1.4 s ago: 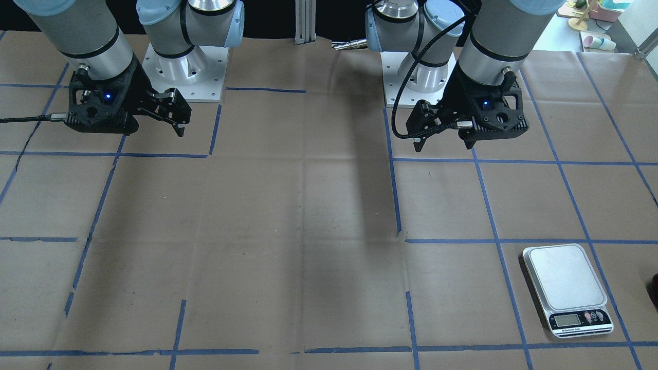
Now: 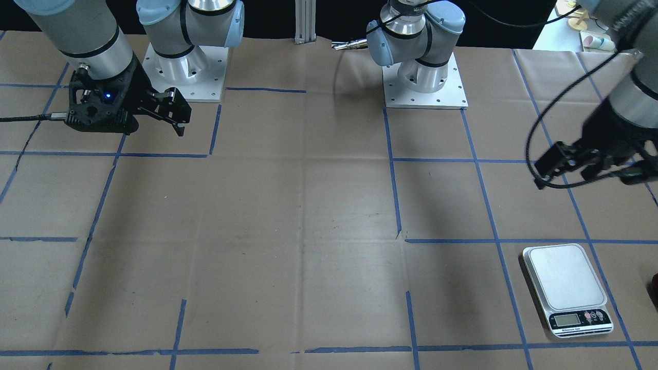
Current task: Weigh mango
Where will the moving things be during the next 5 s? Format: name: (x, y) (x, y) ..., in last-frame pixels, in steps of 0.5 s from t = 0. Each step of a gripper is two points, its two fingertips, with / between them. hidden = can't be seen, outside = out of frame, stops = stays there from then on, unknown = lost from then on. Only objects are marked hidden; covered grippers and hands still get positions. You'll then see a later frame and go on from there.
red-yellow mango: (656, 291) (656, 291) (656, 291) (656, 291) (656, 291) (656, 291) hidden hidden hidden (599, 271) (595, 276)
robot's left gripper: (580, 179)/(537, 186) outside outside outside outside outside/(657, 307) outside outside (634, 264)/(610, 269) (601, 278)/(578, 283) (592, 282)/(569, 287)

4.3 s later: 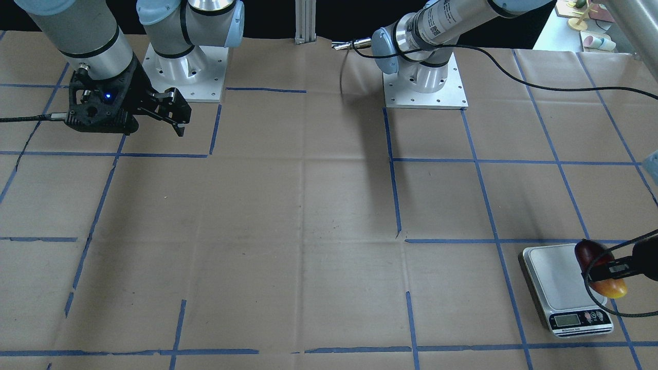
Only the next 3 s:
red-yellow mango: (600, 268) (597, 274) (593, 280) stops
robot's left gripper: (609, 271)/(586, 276) (594, 281)/(571, 286) (597, 286)/(573, 291) (636, 271)/(599, 280) (615, 226)/(576, 238) (522, 182)/(480, 197) (467, 148)/(425, 160)

